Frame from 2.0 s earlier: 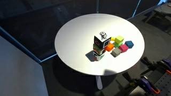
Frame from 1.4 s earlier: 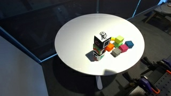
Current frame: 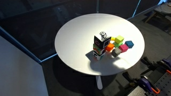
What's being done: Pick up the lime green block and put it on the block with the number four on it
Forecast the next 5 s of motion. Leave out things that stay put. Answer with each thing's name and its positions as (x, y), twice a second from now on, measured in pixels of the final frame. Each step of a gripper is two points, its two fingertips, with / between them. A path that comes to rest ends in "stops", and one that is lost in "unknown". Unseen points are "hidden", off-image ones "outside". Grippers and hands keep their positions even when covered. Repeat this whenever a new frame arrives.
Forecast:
gripper: outside outside (147, 2)/(135, 4) (143, 9)/(131, 11) (142, 12)/(131, 15) (142, 12)/(131, 15) (141, 18)/(130, 21) (134, 26)/(125, 29) (128, 31)/(120, 35) (125, 32)/(117, 36) (121, 33)/(114, 36)

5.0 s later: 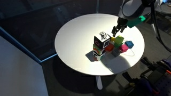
lime green block: (119, 40) (119, 40) (119, 40) (119, 40) (119, 40) (119, 40) (119, 40) (119, 40) (120, 40) (120, 38) (120, 34)
gripper: (121, 33)/(114, 36) (119, 34)/(112, 38) (119, 35)/(112, 39) (120, 35)/(113, 39) (120, 36)/(113, 40) (121, 36)/(114, 40) (122, 37)/(115, 41) (121, 38)/(115, 41) (121, 40)/(117, 42) (121, 38)/(117, 40) (122, 34)/(117, 36)

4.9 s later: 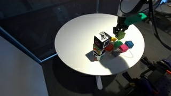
lime green block: (120, 35) (121, 30) (123, 25) (122, 21) (118, 21) (114, 23) (112, 26) (111, 29) (109, 31) (108, 32) (107, 32)
gripper: (122, 35)/(117, 37) (123, 30)/(118, 32) (124, 25)/(119, 27) (124, 21)/(118, 23) (119, 21)/(114, 23) (116, 23)/(110, 26) (114, 26)/(108, 28) (112, 28)/(107, 31) (110, 30)/(105, 33) (110, 31)/(104, 34) (108, 31)/(103, 34)

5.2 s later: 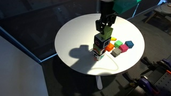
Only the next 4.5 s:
gripper: (108, 31)/(103, 34) (107, 32)/(102, 35) (108, 31)/(101, 35) (109, 29)/(100, 35) (109, 27)/(99, 33) (110, 23)/(100, 29) (117, 18)/(106, 24) (129, 15)/(116, 21) (139, 13)/(127, 20) (148, 8)/(135, 15)

